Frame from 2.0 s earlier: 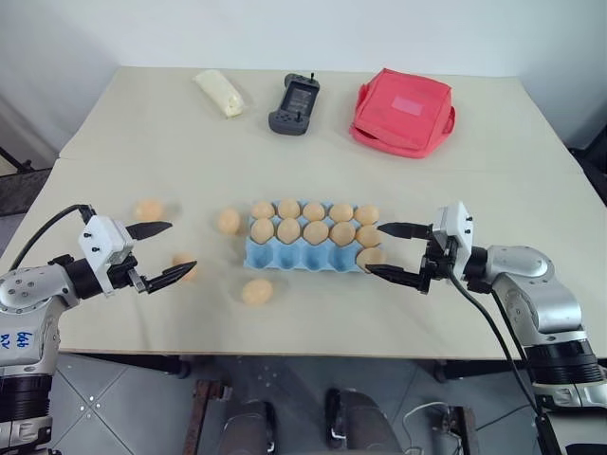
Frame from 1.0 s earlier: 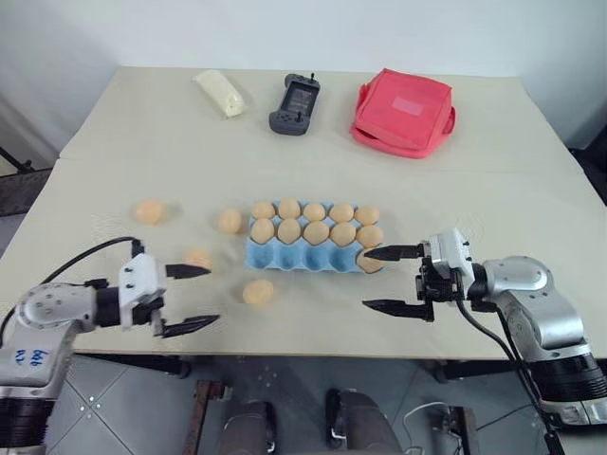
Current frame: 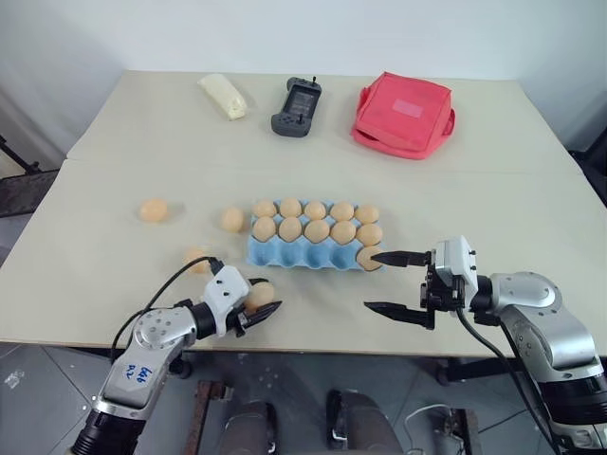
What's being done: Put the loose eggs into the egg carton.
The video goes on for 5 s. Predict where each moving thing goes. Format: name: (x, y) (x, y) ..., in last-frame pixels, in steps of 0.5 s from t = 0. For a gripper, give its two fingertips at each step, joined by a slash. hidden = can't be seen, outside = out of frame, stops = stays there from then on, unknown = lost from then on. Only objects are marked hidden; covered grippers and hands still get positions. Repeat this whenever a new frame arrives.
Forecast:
brown egg: (259, 295) (276, 292) (270, 296) (270, 296) (270, 296) (283, 290) (313, 273) (344, 256) (349, 254) stops
brown egg: (198, 261) hidden hidden hidden (206, 257) (206, 257) (206, 257) (206, 257) (205, 258) (208, 256) (224, 250)
brown egg: (233, 220) (248, 216) (241, 218) stops
brown egg: (154, 210) (172, 205) (163, 207) stops
left gripper: (268, 281)/(282, 301) (314, 233)/(322, 261) (322, 224)/(327, 255) (278, 243)/(286, 287) (282, 272)/(289, 308) (295, 275)/(301, 302) (317, 254)/(323, 288) (339, 234)/(345, 274) (248, 238)/(266, 278) (182, 251)/(207, 284) (216, 240)/(235, 270)
right gripper: (370, 257)/(364, 303) (412, 258)/(396, 298) (426, 264)/(404, 301) (406, 252)/(388, 291) (390, 251)/(375, 294) (386, 252)/(373, 298) (396, 250)/(379, 293) (406, 247)/(385, 288) (386, 241)/(371, 285) (373, 241)/(361, 286) (372, 244)/(359, 289)

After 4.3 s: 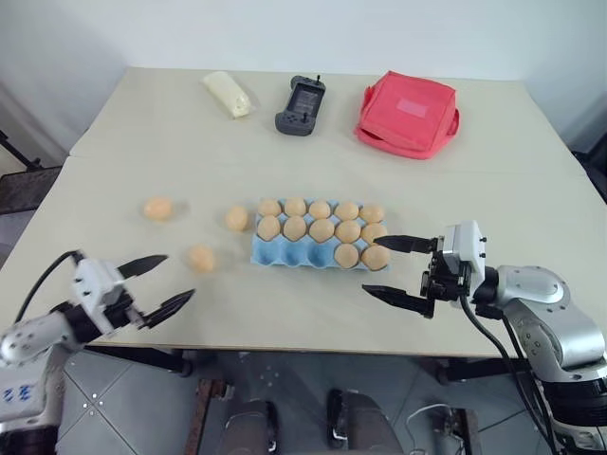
brown egg: (201, 259) (217, 252) (234, 246) (270, 233) (307, 245) (322, 251) (325, 251) stops
brown egg: (237, 218) (240, 217) (243, 217) (244, 216) (239, 217) (238, 218) (242, 217) (248, 218) (264, 219) (280, 220) (299, 233)
brown egg: (158, 209) (162, 207) (165, 206) (167, 206) (162, 208) (160, 209) (164, 206) stops
left gripper: (168, 256)/(195, 289) (202, 245)/(224, 275) (237, 234)/(252, 261) (288, 219)/(297, 246) (319, 219)/(325, 257) (251, 222)/(267, 260) (191, 217)/(217, 246) (210, 200)/(237, 223) (241, 203)/(262, 227) (273, 207)/(288, 230) (274, 222)/(288, 247)
right gripper: (374, 240)/(361, 285) (372, 243)/(360, 288) (371, 246)/(359, 290) (374, 248)/(360, 291) (391, 246)/(372, 288) (389, 243)/(371, 285) (382, 238)/(367, 281) (386, 236)/(371, 278) (402, 237)/(383, 277) (417, 238)/(395, 276) (416, 235)/(395, 276)

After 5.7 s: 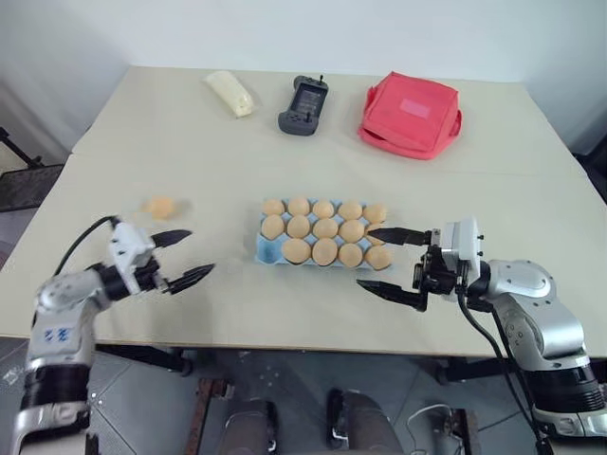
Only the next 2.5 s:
brown egg: (161, 208) (168, 205) (160, 209) (173, 202) (219, 214) (259, 243)
left gripper: (192, 232)/(214, 264) (125, 224)/(163, 241) (154, 175)/(190, 188) (176, 190)/(199, 201) (230, 201)/(240, 218) (274, 230)/(279, 253)
right gripper: (367, 232)/(357, 281) (369, 241)/(360, 287) (383, 243)/(371, 286) (387, 244)/(373, 287) (391, 242)/(376, 284) (394, 241)/(377, 282)

